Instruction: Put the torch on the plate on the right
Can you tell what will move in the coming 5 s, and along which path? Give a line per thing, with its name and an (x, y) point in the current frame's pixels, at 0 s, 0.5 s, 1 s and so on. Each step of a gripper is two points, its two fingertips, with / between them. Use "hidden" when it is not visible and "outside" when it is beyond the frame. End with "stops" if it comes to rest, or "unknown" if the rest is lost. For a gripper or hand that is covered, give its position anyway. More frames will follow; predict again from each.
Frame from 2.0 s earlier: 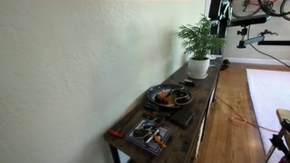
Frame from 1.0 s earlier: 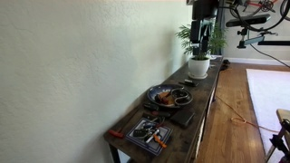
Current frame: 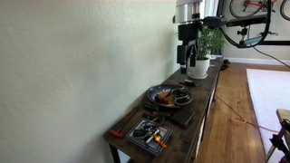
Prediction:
gripper: (192, 66)/(184, 73) (183, 75)/(175, 83) (172, 83)/(164, 91) (172, 83)/(164, 92) (170, 87)/(162, 96) (163, 89)/(155, 98) (156, 90)/(148, 98) (156, 90)/(148, 98) (154, 95)/(146, 104) (150, 99)/(142, 108) (147, 101)/(139, 110)

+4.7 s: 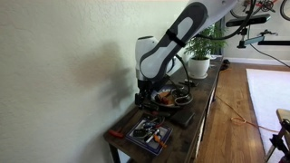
gripper: (149, 100)/(141, 109) (147, 102)/(139, 111) (147, 102)/(140, 111) (148, 106)/(142, 115) (146, 109)/(141, 117) (143, 111)/(141, 115) (141, 106)/(138, 110) (140, 102)/(138, 106) (142, 106)/(140, 109) (143, 108)/(141, 112) (141, 106)/(138, 112)

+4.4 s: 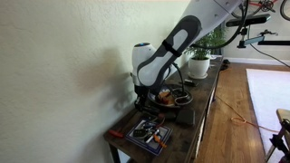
small black torch: (151, 110) (151, 110) (150, 110) (150, 110) (150, 110) (150, 110) (150, 111) (149, 109) (152, 102) (156, 92) (159, 92)
gripper: (143, 108)/(141, 111) (141, 107)/(138, 112) (143, 104)/(137, 113) (142, 101)/(136, 111) (147, 103)/(141, 113) (150, 104)/(144, 113) (150, 109)/(146, 114) (148, 109)/(146, 113) (147, 100)/(145, 104) (154, 90)/(151, 94) (160, 87)/(157, 90)

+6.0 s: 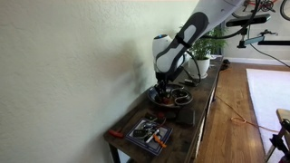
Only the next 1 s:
gripper: (164, 91)/(161, 95) (164, 87)/(158, 94) (162, 84)/(154, 91)

